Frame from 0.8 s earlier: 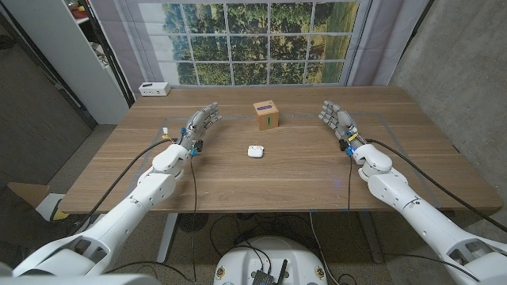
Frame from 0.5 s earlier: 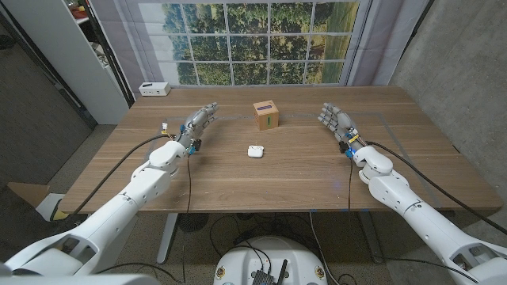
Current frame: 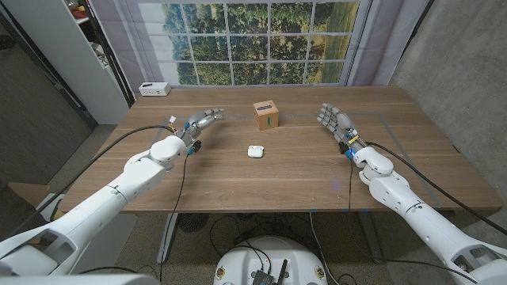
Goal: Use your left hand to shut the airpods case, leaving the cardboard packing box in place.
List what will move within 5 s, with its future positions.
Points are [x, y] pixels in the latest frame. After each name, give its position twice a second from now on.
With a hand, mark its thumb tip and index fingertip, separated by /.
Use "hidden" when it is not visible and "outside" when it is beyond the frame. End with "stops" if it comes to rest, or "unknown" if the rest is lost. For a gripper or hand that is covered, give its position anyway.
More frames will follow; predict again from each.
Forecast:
left hand: [219, 117]/[223, 110] [233, 127]/[233, 116] [246, 137]/[242, 123] [250, 142]/[251, 125] [253, 146]/[255, 131] [255, 150]/[257, 138] [256, 152]/[258, 143] [256, 152]/[259, 144] [257, 151]/[260, 145] [257, 149]/[260, 143] [256, 141]/[257, 131]
right hand: [334, 110]/[323, 104] [334, 112]/[324, 106] [335, 115]/[324, 108] [336, 117]/[324, 112] [338, 118]/[325, 113] [340, 121]/[327, 115] [343, 123]/[329, 117] stops

